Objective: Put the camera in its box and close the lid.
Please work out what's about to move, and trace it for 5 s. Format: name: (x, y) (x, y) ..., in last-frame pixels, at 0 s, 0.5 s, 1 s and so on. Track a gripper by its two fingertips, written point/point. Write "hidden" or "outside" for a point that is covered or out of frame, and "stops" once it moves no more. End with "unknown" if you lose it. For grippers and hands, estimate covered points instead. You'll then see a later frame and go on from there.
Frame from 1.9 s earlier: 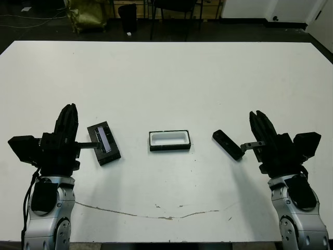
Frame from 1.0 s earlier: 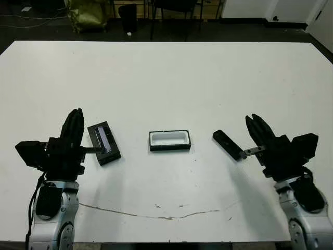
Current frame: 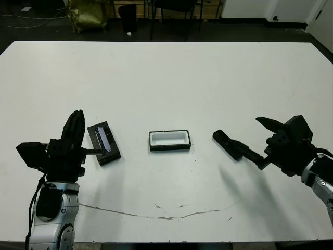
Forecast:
slim black camera: (228, 145) (228, 145) (228, 145) (228, 145) (227, 144) (222, 142) (203, 136) (184, 129) (170, 124) (172, 123) (171, 128)
left gripper: (76, 110)/(81, 110) (76, 111)/(82, 110) (78, 112)/(83, 111) (78, 113)/(83, 112) (78, 114)/(83, 114) (78, 114)/(83, 114) (79, 115)/(84, 115) (80, 116)/(85, 116) stops
right gripper: (228, 141)/(255, 118) (224, 151)/(253, 128) (220, 156)/(247, 134) (222, 154)/(238, 141) (224, 152)/(234, 143) (219, 151)/(229, 141) (203, 144)/(209, 133) (187, 137)/(189, 124) (175, 131)/(174, 117) (177, 131)/(175, 117) (176, 135)/(174, 122)

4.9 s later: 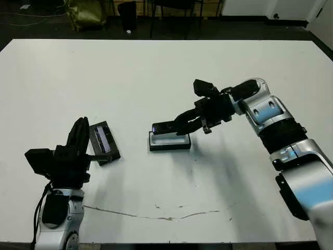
slim black camera: (171, 127) (170, 132) (170, 136) stops
left gripper: (81, 118)/(86, 117) (81, 118)/(86, 117) (81, 119)/(86, 118) (82, 119)/(87, 118) (82, 119)/(87, 119) (82, 119)/(87, 119) (80, 119)/(85, 119) (79, 119)/(84, 119) (78, 115)/(82, 117) (77, 109)/(80, 114) (84, 128)/(86, 134)
right gripper: (176, 134)/(174, 121) (177, 139)/(175, 126) (178, 143)/(175, 130) (176, 143)/(173, 130) (173, 144)/(168, 130) (174, 139)/(170, 123) (182, 127)/(189, 106) (190, 114)/(208, 88) (208, 119)/(223, 101) (229, 127)/(237, 122) (240, 123)/(246, 120)

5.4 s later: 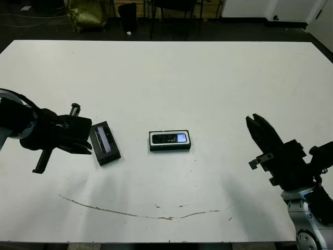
left gripper: (92, 148)/(92, 154) (93, 154)/(92, 160) (93, 160)/(91, 165) (98, 162)/(96, 167) (104, 156)/(103, 161) (111, 149)/(109, 154) (119, 143)/(118, 148) (123, 129)/(124, 135) (116, 120)/(117, 125) (93, 136)/(94, 141) (83, 149)/(83, 154)
right gripper: (247, 116)/(253, 114) (248, 115)/(255, 113) (249, 114)/(256, 112) (249, 115)/(255, 112) (248, 117)/(254, 114) (247, 118)/(253, 116) (245, 120)/(252, 118) (244, 121)/(250, 119) stops

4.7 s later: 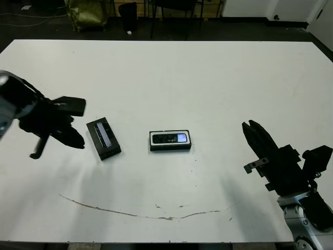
black box lid: (104, 139) (104, 139) (104, 139) (105, 139) (109, 137) (115, 135) (120, 132) (121, 129) (122, 126) (122, 121) (121, 119)
left gripper: (84, 143)/(84, 148) (83, 154)/(82, 158) (85, 154)/(84, 158) (92, 152)/(91, 157) (104, 152)/(103, 156) (114, 148)/(113, 153) (122, 145)/(121, 149) (130, 142)/(129, 147) (138, 137)/(137, 142) (136, 131)/(137, 135) (141, 123)/(141, 128)

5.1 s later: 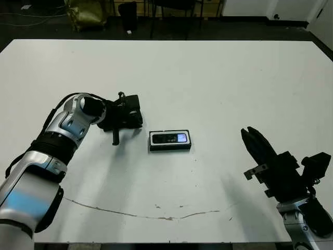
left gripper: (142, 122)/(142, 127) (137, 114)/(140, 119) (102, 74)/(109, 85) (92, 85)/(103, 114) (108, 90)/(116, 120) (120, 95)/(126, 125) (120, 97)/(125, 127) (119, 99)/(124, 128) (115, 100)/(122, 129) (111, 102)/(119, 130) (109, 103)/(118, 130)
right gripper: (242, 129)/(248, 127) (240, 130)/(246, 128) (239, 130)/(245, 128) (240, 129)/(246, 127) (239, 129)/(245, 127) (239, 129)/(245, 127) (239, 125)/(245, 123) (238, 121)/(245, 119) stops

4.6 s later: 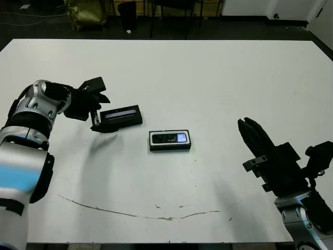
black box lid: (121, 118) (121, 118) (121, 118) (122, 118) (125, 118) (127, 107) (139, 96) (155, 118) (162, 124) (164, 124) (163, 129)
left gripper: (110, 103)/(119, 130) (109, 103)/(118, 130) (107, 104)/(118, 131) (107, 106)/(118, 131) (110, 113)/(119, 131) (113, 107)/(121, 121) (124, 93)/(131, 112) (139, 112)/(144, 134) (147, 119)/(150, 141) (148, 119)/(151, 141) (148, 124)/(151, 145)
right gripper: (239, 119)/(245, 117) (240, 120)/(247, 118) (242, 120)/(248, 119) (243, 121)/(249, 120) (242, 124)/(248, 122) (237, 125)/(244, 123) (234, 131)/(240, 129) (233, 138)/(239, 137) (233, 140)/(238, 139) (234, 139)/(240, 137) (236, 139)/(242, 137)

